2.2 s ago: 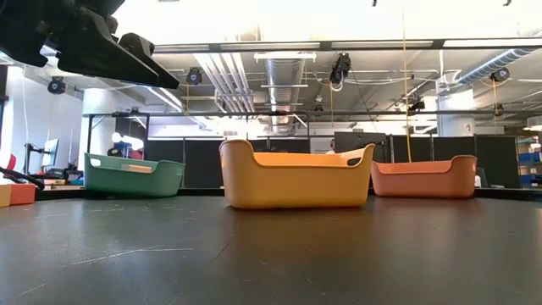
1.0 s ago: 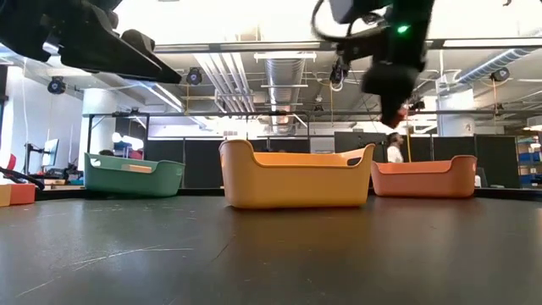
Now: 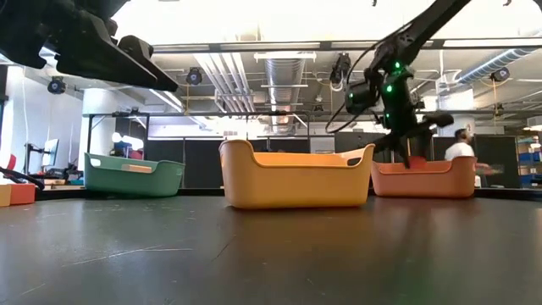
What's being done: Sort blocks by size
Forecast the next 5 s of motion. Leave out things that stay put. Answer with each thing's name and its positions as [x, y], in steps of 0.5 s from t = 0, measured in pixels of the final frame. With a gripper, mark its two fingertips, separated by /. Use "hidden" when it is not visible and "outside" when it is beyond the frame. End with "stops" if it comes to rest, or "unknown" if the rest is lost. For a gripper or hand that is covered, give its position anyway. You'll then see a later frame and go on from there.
small yellow block: [3, 195] [3, 195] [3, 195] [3, 195] [3, 195] [3, 195] [3, 195] [5, 191] [27, 133] [76, 4] hidden
left gripper: [156, 82]/[177, 87] [155, 83]/[177, 88] [154, 73]/[174, 78] [13, 100]/[25, 103] outside outside [0, 191]/[6, 187] [0, 192]/[8, 188] [16, 134]/[36, 129] [55, 4]/[95, 0] [72, 0]/[114, 0]
right gripper: [407, 167]/[426, 164] [392, 168]/[415, 165] [375, 154]/[397, 151] [331, 103]/[349, 101] [324, 67]/[337, 75] [327, 60]/[341, 69] [330, 53]/[344, 65] [332, 39]/[343, 53] [331, 26]/[338, 37] outside outside

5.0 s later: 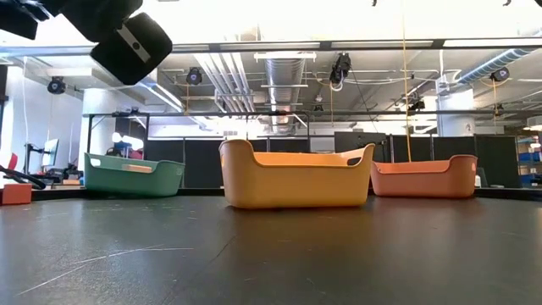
small yellow block: hidden hidden [352, 37] [369, 68] [397, 119] [424, 170] hidden hidden hidden hidden hidden
left gripper: [72, 0]/[114, 0] [107, 38]/[140, 41] [141, 76]/[165, 81] [152, 98]/[173, 102] [147, 108]/[170, 109] [142, 118]/[166, 117] [102, 144]/[120, 143] [62, 171]/[74, 169] [7, 180]/[19, 179] [0, 195]/[0, 191] [2, 195]/[10, 191]
right gripper: outside outside [344, 44]/[356, 36] [360, 74]/[373, 66] [388, 123]/[403, 118] [416, 173]/[433, 169] [393, 140]/[408, 140] [370, 106]/[384, 111] [366, 91]/[374, 99] [376, 99]/[385, 106] [376, 99]/[385, 106]

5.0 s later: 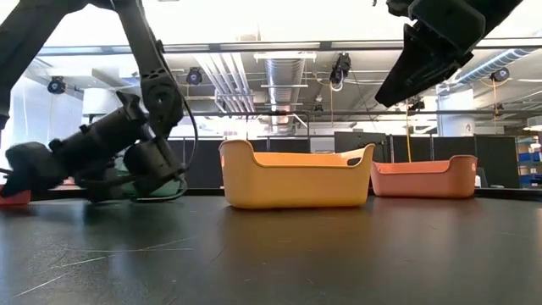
small red block: [14, 194] [11, 194] [8, 195] [60, 131] [111, 67] [127, 42] hidden hidden hidden [365, 91] [404, 138]
left gripper: [2, 195]/[10, 191] [8, 200]/[16, 193] [0, 198]/[8, 192] [44, 131]/[68, 124] [88, 64]/[127, 56] [115, 25]/[140, 25] [114, 0]/[148, 0] outside outside outside outside
right gripper: [376, 99]/[385, 106] [379, 99]/[388, 107] [379, 100]/[389, 108] outside outside outside [102, 17]/[114, 0] [188, 44]/[199, 30] [274, 72]/[284, 61] [360, 99]/[369, 91] [398, 144]/[411, 138]

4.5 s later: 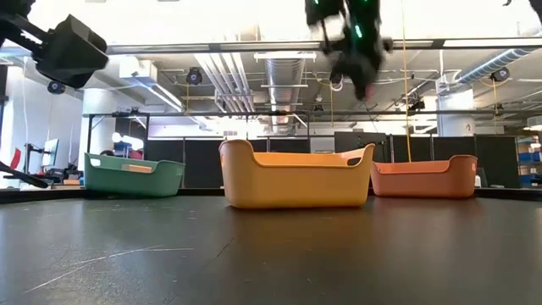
small red block: [365, 91] [404, 138] [427, 166] hidden hidden hidden hidden hidden hidden hidden hidden
red-orange plastic bin: [424, 178] [424, 178] [426, 178] [427, 178] [427, 178] [414, 178] [401, 179] stops
right gripper: [360, 99]/[369, 91] [398, 144]/[411, 138] [420, 172]/[438, 166] [417, 166]/[430, 159] [441, 169]/[451, 161] [452, 177]/[461, 172] [469, 176]/[475, 173] [527, 166]/[534, 161] [540, 185]/[540, 177] [540, 192]/[540, 186] [540, 199]/[540, 194]

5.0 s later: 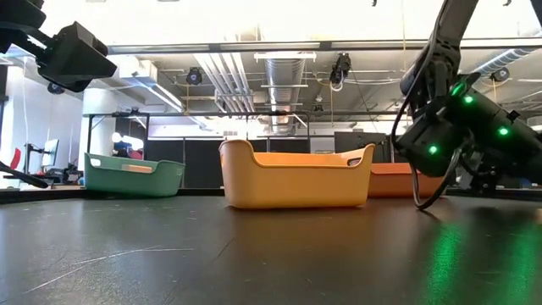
long yellow block: hidden [525, 180] [429, 130] [300, 64] [223, 53] [198, 48] [194, 34] [179, 34] [153, 90] [141, 151] [144, 169]
left gripper: outside outside [144, 97]/[162, 111] [175, 56]/[184, 67] [189, 25]/[188, 33] [185, 37]/[193, 34] [204, 27]/[199, 27] [193, 33]/[183, 32] [165, 94]/[157, 90] [149, 156]/[145, 151] [153, 171]/[148, 168]
right gripper: [540, 199]/[540, 194] [540, 193]/[536, 181] [431, 137]/[435, 126] [293, 56]/[307, 73] [214, 32]/[224, 72] [193, 21]/[194, 70] [191, 4]/[185, 57] [200, 1]/[188, 55] [203, 57]/[202, 104] [221, 38]/[212, 100] [247, 0]/[230, 67]

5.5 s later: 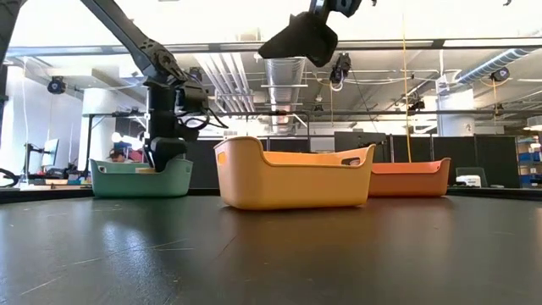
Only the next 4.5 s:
left gripper: [159, 172]/[152, 169] [168, 140]/[159, 140] [172, 111]/[166, 117] [175, 82]/[173, 96] [177, 53]/[180, 75] [165, 20]/[177, 48] [135, 6]/[158, 36] [122, 12]/[149, 40] [122, 32]/[147, 57] [121, 52]/[145, 74]
right gripper: [271, 0]/[258, 53] [267, 16]/[265, 69] [247, 64]/[258, 99] [223, 120]/[247, 132] [199, 177]/[235, 164] [227, 126]/[248, 126] [294, 94]/[303, 93] [342, 77]/[349, 83] [379, 70]/[390, 89] [416, 62]/[430, 94]

